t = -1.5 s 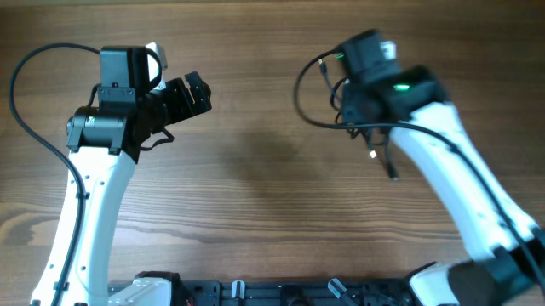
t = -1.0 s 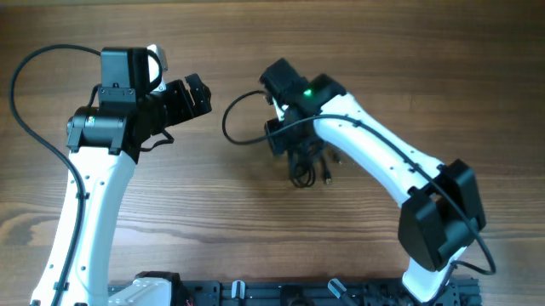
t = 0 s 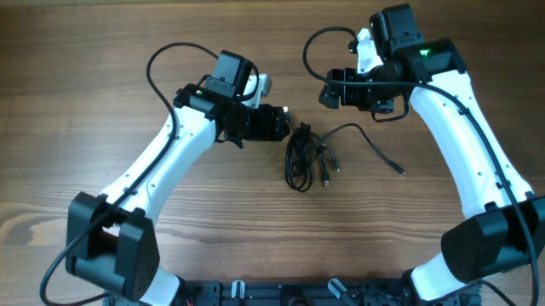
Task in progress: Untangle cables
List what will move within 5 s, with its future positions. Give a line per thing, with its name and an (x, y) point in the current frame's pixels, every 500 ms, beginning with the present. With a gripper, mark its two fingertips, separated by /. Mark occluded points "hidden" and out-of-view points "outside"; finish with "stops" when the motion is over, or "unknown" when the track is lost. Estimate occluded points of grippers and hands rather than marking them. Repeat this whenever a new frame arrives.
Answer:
black cable: (303, 157) (301, 158) (298, 159) (285, 146) (265, 124) (255, 118) (250, 111) (255, 104) (254, 100) (223, 110) (239, 110)
thin black cable: (328, 153) (326, 154) (324, 154) (310, 144) (287, 125) (279, 120) (275, 114) (283, 104) (285, 98) (252, 110) (268, 114)
robot's left gripper: (259, 130)/(289, 131) (265, 134)/(292, 134) (287, 152)/(302, 154) (290, 143)/(291, 143) (260, 106)/(261, 106) (251, 100)/(252, 100) (249, 94)/(250, 94) (252, 94)/(253, 94) (235, 102)/(235, 102) (197, 99)/(197, 99) (238, 93)/(239, 93)
robot's right gripper: (321, 99)/(356, 103) (321, 99)/(356, 103) (321, 101)/(356, 105) (321, 102)/(356, 105) (291, 97)/(311, 97) (265, 113)/(285, 107) (245, 114)/(263, 109) (255, 103)/(258, 102) (315, 87)/(316, 87) (416, 92)/(416, 92) (327, 90)/(345, 89)

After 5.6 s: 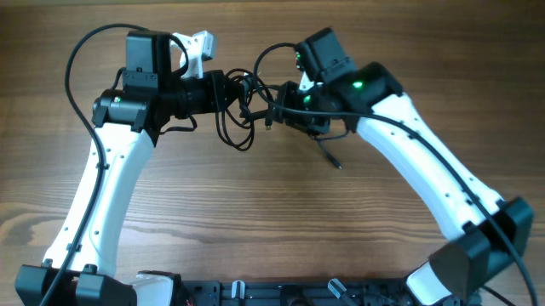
black cable: (240, 108) (239, 108) (239, 110) (246, 114) (263, 110) (279, 106) (235, 103) (241, 120) (261, 152) (262, 148) (260, 146)
thin black cable: (269, 116) (265, 113) (256, 110) (265, 107) (300, 105) (336, 104) (326, 111) (316, 125) (303, 139) (305, 126) (301, 119)
robot's left gripper: (241, 88)/(241, 88) (240, 88)/(240, 88) (240, 88)/(240, 88) (219, 97)/(219, 97) (241, 99)/(242, 99) (247, 94)/(248, 94) (178, 86)/(179, 86) (209, 96)/(209, 96) (230, 113)/(257, 110) (237, 114)/(261, 114) (252, 123)/(271, 125)
robot's right gripper: (269, 114)/(287, 121) (255, 99)/(271, 109) (255, 100)/(264, 106) (277, 92)/(278, 92) (385, 100)/(386, 101) (398, 104)/(399, 104) (414, 105)/(415, 105) (401, 102)/(401, 102) (367, 98)/(368, 99) (380, 104)/(416, 117) (376, 108)/(413, 116)

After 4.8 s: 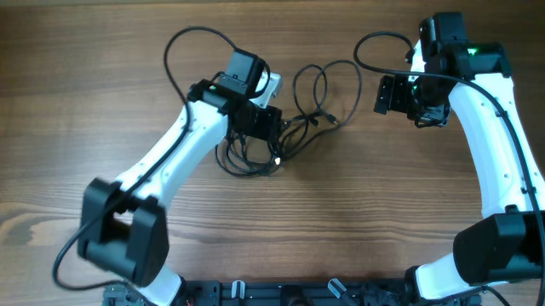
black cable: (261, 146) (260, 146) (260, 146) (260, 141) (258, 130) (256, 120) (254, 109) (260, 72) (203, 115) (215, 131) (286, 132)
thin black cable: (302, 119) (300, 120) (300, 120) (302, 119) (299, 116) (297, 113) (294, 110) (279, 100) (255, 115) (276, 118) (318, 109)
robot's left gripper: (261, 124)/(279, 130) (243, 121)/(260, 120) (257, 141)/(266, 137) (261, 131)/(261, 131) (251, 85)/(251, 85) (241, 88)/(241, 88) (250, 92)/(250, 92) (248, 57)/(248, 57) (182, 78)/(182, 78) (214, 89)/(214, 89) (211, 97)/(211, 97)
robot's right gripper: (376, 108)/(414, 117) (376, 108)/(413, 116) (376, 109)/(414, 117) (371, 108)/(405, 116) (305, 98)/(333, 101) (274, 105)/(294, 101) (273, 103)/(276, 103) (297, 115)/(298, 115) (356, 107)/(357, 107) (346, 107)/(347, 107) (405, 64)/(405, 64)

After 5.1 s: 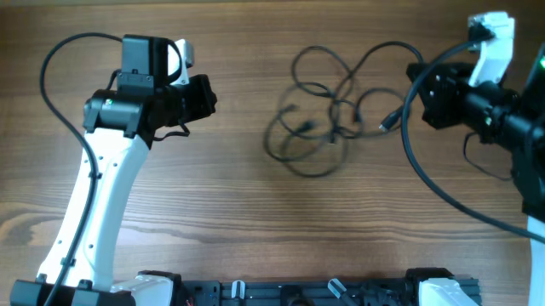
black cable: (317, 128) (328, 141) (333, 146) stops
thin black cable: (334, 104) (330, 127) (321, 141) stops
robot's left gripper: (216, 98)/(216, 98) (221, 98)/(221, 98) (221, 98)/(221, 98) (227, 96)/(230, 95) (286, 92)/(307, 93) (299, 112)/(319, 118) (306, 107)/(325, 116) (318, 116)/(333, 124) (320, 111)/(324, 114) (294, 84)/(305, 90) (308, 98)/(322, 107)
robot's right gripper: (411, 69)/(411, 69) (340, 83)/(346, 83) (299, 98)/(330, 96) (321, 98)/(349, 101) (364, 100)/(391, 107) (365, 103)/(392, 108) (365, 104)/(392, 109) (364, 104)/(392, 109) (364, 103)/(392, 109) (349, 100)/(376, 105) (349, 99)/(376, 104)

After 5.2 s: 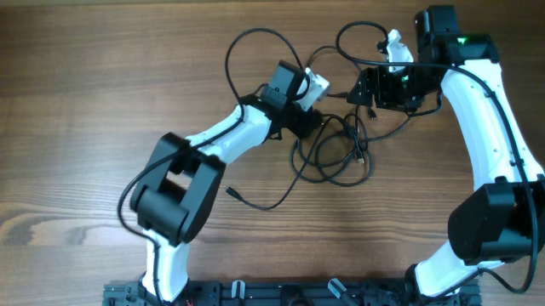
black cable: (333, 148) (331, 142) (326, 127) (293, 105) (238, 93) (222, 125) (191, 115) (188, 117) (175, 107) (192, 92) (152, 106)
thin black cable: (322, 143) (322, 141) (324, 136) (320, 143) (299, 151) (294, 161) (294, 161) (294, 160) (298, 134) (328, 104) (317, 110)
robot's left gripper: (308, 110)/(322, 122) (318, 113)/(324, 119) (311, 86)/(311, 86) (270, 28)/(270, 28) outside (154, 36)/(154, 35) (97, 19)/(97, 19) (93, 27)/(93, 27) (107, 41)/(107, 41) (108, 33)/(108, 33) (18, 34)/(18, 34)
robot's right gripper: (349, 99)/(376, 104) (349, 99)/(376, 104) (349, 99)/(376, 103) (335, 98)/(360, 101) (332, 97)/(357, 99) (293, 116)/(318, 112) (266, 137)/(289, 132) (269, 154)/(276, 154) (302, 99)/(303, 99) (350, 64)/(350, 64) (341, 78)/(341, 78)

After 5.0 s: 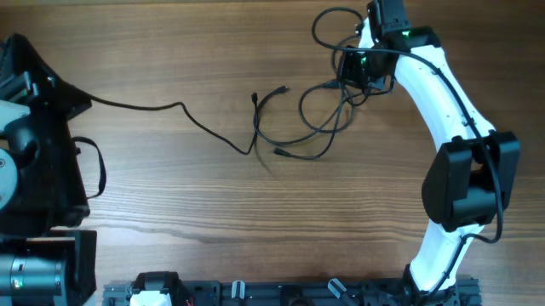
black cable: (149, 107) (173, 128) (172, 136) (154, 136) (135, 136) (141, 139) (160, 139) (177, 137) (200, 137) (240, 140) (272, 143)
thin black cable: (317, 110) (302, 117) (298, 118) (302, 117) (305, 115) (307, 116) (309, 119) (313, 121) stops
robot's left gripper: (21, 35)/(21, 35) (110, 78)/(111, 78) (104, 49)/(104, 49) (16, 73)/(16, 73) (29, 70)/(29, 70) (50, 84)/(50, 84) (69, 77)/(69, 77) (106, 82)/(106, 82) (116, 83)/(116, 83) (178, 102)/(178, 101) (222, 111)/(222, 111)
robot's right gripper: (337, 78)/(338, 78) (290, 93)/(317, 97) (289, 102)/(317, 104) (253, 137)/(277, 138) (231, 164)/(255, 167) (245, 171)/(250, 170) (289, 157)/(289, 157) (290, 189)/(290, 189) (294, 185)/(294, 185) (323, 105)/(351, 109) (330, 111)/(362, 112)

